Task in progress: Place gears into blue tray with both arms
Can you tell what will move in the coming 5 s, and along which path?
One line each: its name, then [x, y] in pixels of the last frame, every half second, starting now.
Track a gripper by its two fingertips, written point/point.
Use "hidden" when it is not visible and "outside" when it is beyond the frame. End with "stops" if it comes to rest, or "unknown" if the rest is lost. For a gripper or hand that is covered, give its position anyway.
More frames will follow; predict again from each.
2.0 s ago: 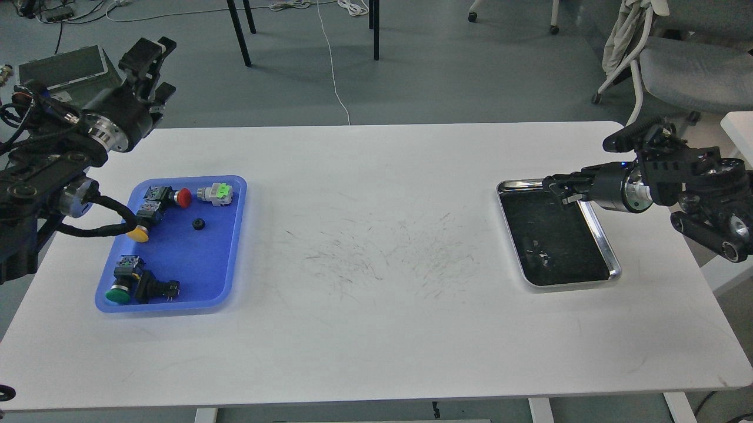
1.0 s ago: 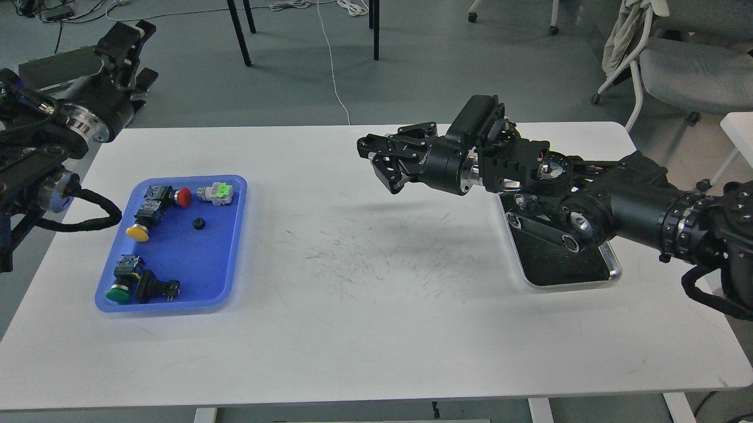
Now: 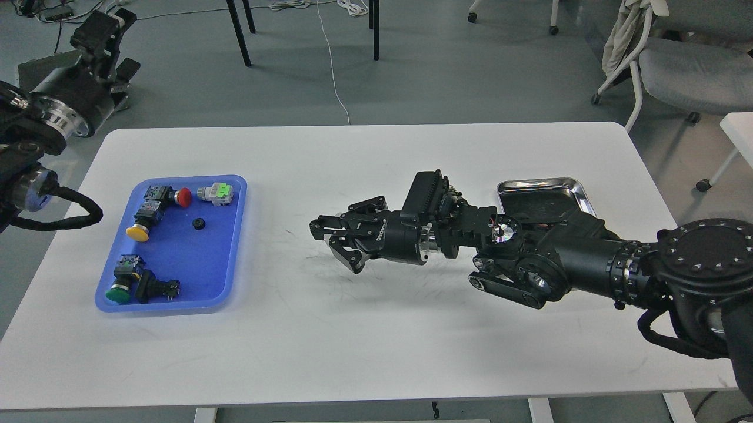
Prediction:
small black gear: [315, 228] [345, 240] [343, 252] [341, 264] [347, 275] [344, 262] stops
robot's left gripper: [127, 13]/[133, 59] [116, 9]/[124, 56] [110, 10]/[118, 56] [102, 7]/[111, 54] [101, 7]/[110, 54] [91, 5]/[100, 53] [119, 24]/[122, 69] [186, 71]/[176, 103] [255, 149]/[231, 154] [315, 230]/[291, 208] [335, 195]/[310, 160]
robot's right gripper: [322, 232]/[322, 232] [347, 243]/[348, 242] [354, 256]/[354, 256] [344, 265]/[344, 264] [346, 285]/[357, 263] [343, 247]/[363, 221] [361, 115]/[392, 115] [523, 34]/[537, 67] [586, 91]/[589, 131] [570, 128]/[573, 168] [574, 128]/[578, 168]

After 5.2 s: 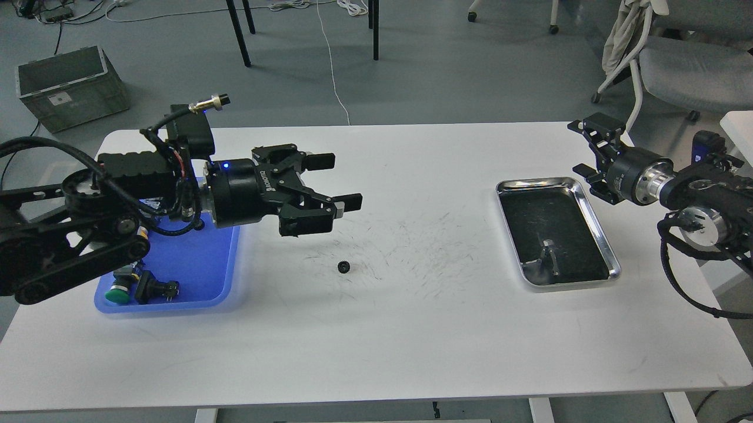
small black gear: [345, 267] [345, 267] [345, 267] [345, 267] [345, 267] [345, 267] [345, 267] [345, 268] [347, 269] [324, 261] [255, 237]
robot's left gripper: [366, 202]/[342, 165] [408, 239]/[391, 192] [393, 255]/[380, 212] [388, 268]/[374, 229] [366, 279]/[354, 248] [355, 277]/[343, 249] [354, 278]/[343, 254] [355, 279]/[348, 263] [357, 278]/[354, 269] [347, 276]/[344, 269] [275, 231]/[273, 227]
robot's right gripper: [575, 127]/[579, 166] [590, 104]/[594, 145] [596, 87]/[598, 129] [676, 33]/[655, 82] [689, 27]/[659, 76] [684, 26]/[654, 75] [682, 32]/[653, 80] [680, 40]/[653, 87] [673, 47]/[649, 94] [668, 49]/[644, 96] [665, 53]/[641, 99]

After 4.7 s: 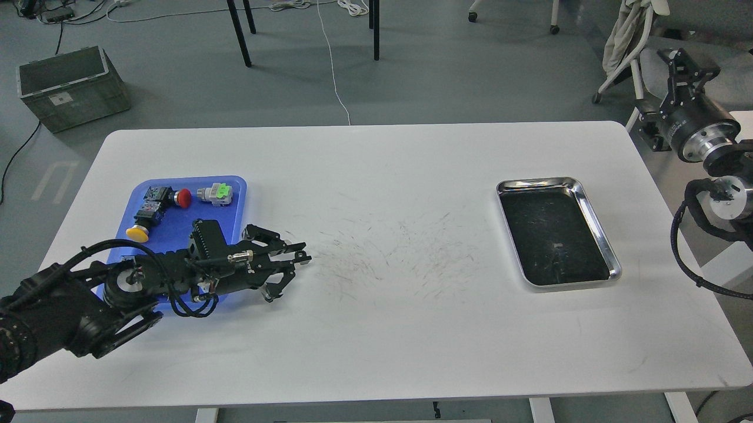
small black gear: [300, 254] [211, 220] [188, 229] [183, 243] [185, 257] stops
robot's left gripper: [317, 261]/[314, 256] [222, 213]/[220, 209] [198, 242]/[195, 238] [197, 250]/[188, 237] [194, 249]/[178, 230] [160, 152]/[132, 146] [116, 64]/[92, 89] [102, 7]/[117, 55] [119, 17]/[151, 65] [106, 30]/[144, 78] [101, 32]/[144, 78]
robot's right gripper: [665, 53]/[642, 99] [665, 52]/[642, 99] [665, 54]/[642, 100] [665, 55]/[642, 101] [664, 57]/[641, 103] [661, 58]/[638, 105] [647, 57]/[625, 104] [651, 51]/[627, 99] [657, 47]/[619, 95] [656, 47]/[617, 94] [674, 43]/[628, 89]

